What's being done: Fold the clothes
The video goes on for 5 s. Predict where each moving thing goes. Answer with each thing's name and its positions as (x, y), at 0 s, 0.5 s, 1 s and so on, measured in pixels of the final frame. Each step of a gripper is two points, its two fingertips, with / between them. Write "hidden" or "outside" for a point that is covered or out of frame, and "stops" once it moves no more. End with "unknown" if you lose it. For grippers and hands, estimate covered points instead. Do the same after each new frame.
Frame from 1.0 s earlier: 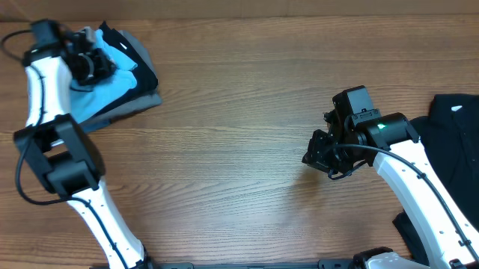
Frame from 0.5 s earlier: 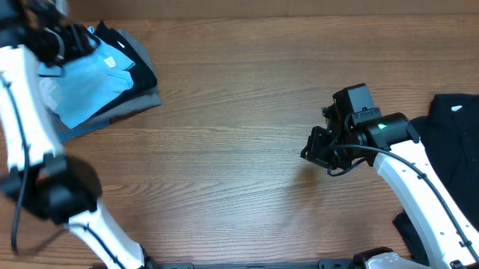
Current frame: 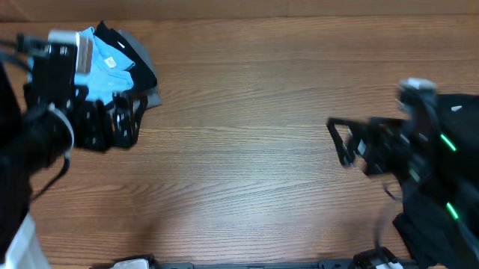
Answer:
robot's left gripper: (87, 100)/(141, 105) (73, 134)/(131, 134) (74, 133)/(131, 133) (74, 133)/(131, 133) (74, 133)/(131, 133) (74, 133)/(131, 133) (74, 133)/(131, 133) (74, 133)/(131, 133) (66, 114)/(125, 114) (104, 143)/(155, 154) (126, 157)/(171, 169)
robot's right gripper: (330, 124)/(368, 122) (353, 179)/(395, 171) (352, 189)/(395, 183) (367, 146)/(419, 139) (342, 170)/(384, 164) (328, 167)/(365, 161) stops

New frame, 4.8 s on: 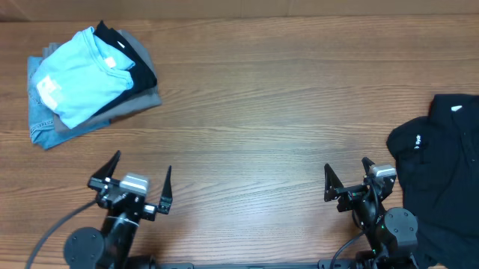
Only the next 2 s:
robot's left gripper: (119, 157)/(166, 169) (140, 157)/(180, 170) stops

